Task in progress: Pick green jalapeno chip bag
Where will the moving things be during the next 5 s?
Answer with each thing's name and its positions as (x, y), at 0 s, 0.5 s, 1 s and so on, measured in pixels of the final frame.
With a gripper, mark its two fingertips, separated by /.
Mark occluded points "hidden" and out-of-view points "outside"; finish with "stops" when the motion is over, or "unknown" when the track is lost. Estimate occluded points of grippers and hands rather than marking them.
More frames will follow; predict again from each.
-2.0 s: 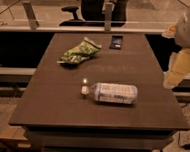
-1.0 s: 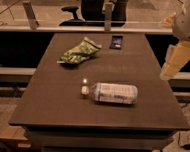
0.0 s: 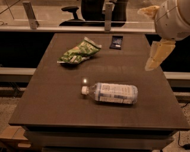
robot gripper with yellow fingers: (138, 12)/(147, 69) (119, 10)/(136, 68) (113, 9)/(132, 66) (113, 8)/(133, 64) (106, 5)/(129, 58) (97, 6)/(123, 53) (89, 8)/(116, 50) (81, 13)/(109, 51) (72, 20)/(101, 54) (65, 25)/(95, 57) (58, 32)/(88, 62)

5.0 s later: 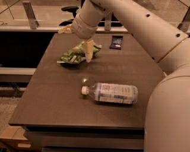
green jalapeno chip bag: (80, 52) (80, 52) (80, 52) (80, 52) (80, 52) (74, 52) (72, 55) (72, 54) (73, 51) (76, 44) (80, 38)
robot gripper with yellow fingers: (58, 32)/(88, 62) (57, 40)/(87, 67) (61, 42)/(90, 67) (67, 41)/(93, 63) (71, 40)/(94, 58) (72, 43)/(84, 54) (73, 46)/(78, 51) (74, 45)/(78, 49) (75, 42)/(81, 47) (80, 36)/(86, 41) (86, 29)/(92, 35)

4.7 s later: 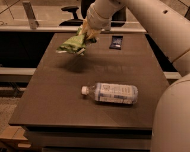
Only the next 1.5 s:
green jalapeno chip bag: (77, 42) (82, 36) (87, 29) (89, 25)
robot gripper with yellow fingers: (82, 34)/(87, 39) (88, 27)/(94, 33) (95, 20)/(100, 26) (97, 16)/(102, 24)

